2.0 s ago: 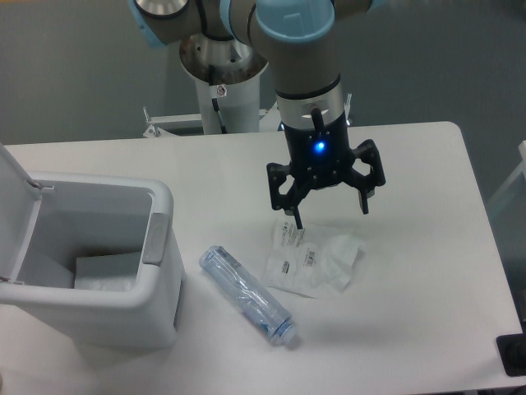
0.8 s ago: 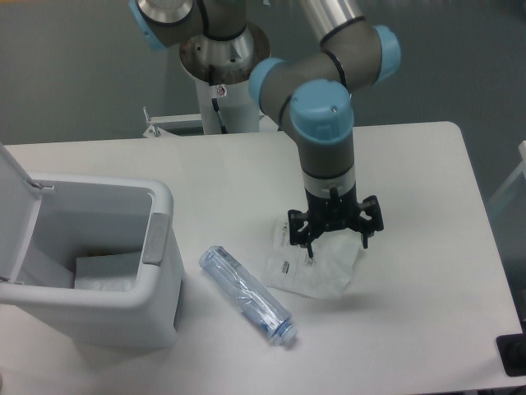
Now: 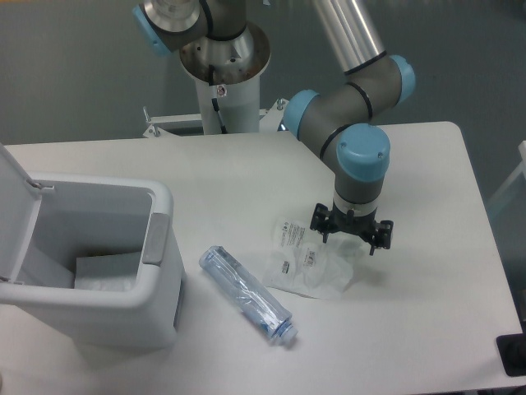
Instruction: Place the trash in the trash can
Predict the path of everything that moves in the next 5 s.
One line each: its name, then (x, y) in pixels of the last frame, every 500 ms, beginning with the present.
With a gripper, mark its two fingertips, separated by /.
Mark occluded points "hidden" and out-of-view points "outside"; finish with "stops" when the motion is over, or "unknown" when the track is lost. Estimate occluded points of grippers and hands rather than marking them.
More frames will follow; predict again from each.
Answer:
white plastic wrapper: (313, 260) (313, 260) (313, 260) (313, 260) (309, 264) (318, 272) (377, 278) (390, 256) (324, 221) (170, 218) (110, 209)
gripper: (370, 250)/(328, 239) (378, 258)/(336, 243) (368, 258)/(328, 243) (360, 258)/(322, 243) (341, 252)/(336, 250) (338, 252)/(338, 252) (397, 246)/(397, 246) (426, 217)/(426, 217) (330, 197)/(330, 197) (195, 188)/(195, 188) (147, 189)/(147, 189)

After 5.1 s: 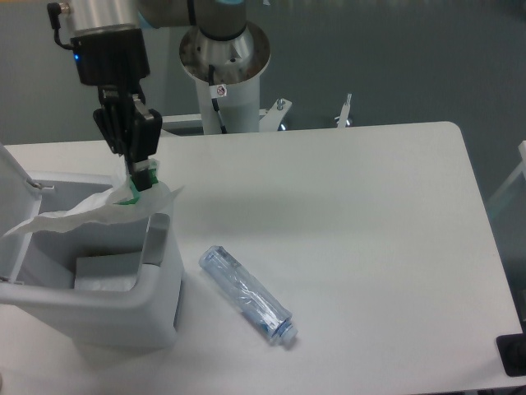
white plastic wrapper: (103, 207) (88, 221) (73, 240) (62, 241) (58, 245) (63, 249) (93, 270) (103, 271) stops
gripper: (139, 187)/(139, 187) (124, 207)/(124, 207) (118, 229)/(118, 229) (110, 235)/(110, 235) (99, 240)/(99, 240) (112, 231)/(80, 208) (129, 209)/(92, 191) (184, 186)/(131, 178) (291, 195)/(233, 209) (313, 262)/(271, 286) (316, 289)/(278, 314)

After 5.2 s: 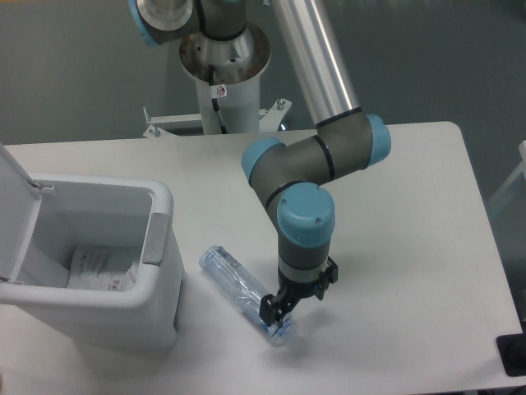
clear plastic bottle: (247, 295) (247, 295) (247, 294) (247, 293) (244, 291) (328, 310) (376, 267) (192, 223) (112, 208) (91, 211) (104, 246)
gripper: (318, 298)/(280, 324) (310, 309)/(272, 334) (304, 311)/(266, 336) (299, 313)/(268, 333) (291, 312)/(265, 329) (339, 301)/(311, 323) (457, 228)/(419, 258) (262, 186)/(194, 193) (124, 181)/(63, 179) (117, 212)/(66, 207) (129, 225)/(62, 215)

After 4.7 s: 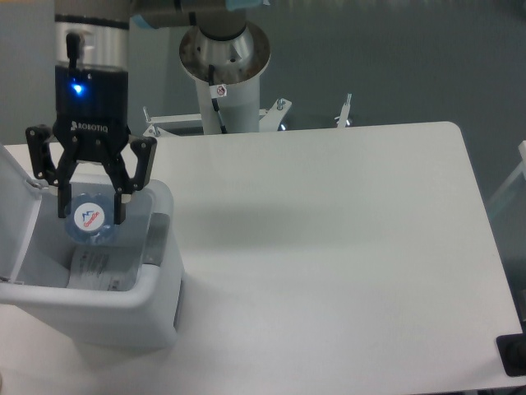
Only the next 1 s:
clear plastic bottle: (91, 218) (113, 268) (113, 268)
gripper: (114, 223)/(66, 217) (142, 218)/(76, 212) (289, 206)/(229, 207)

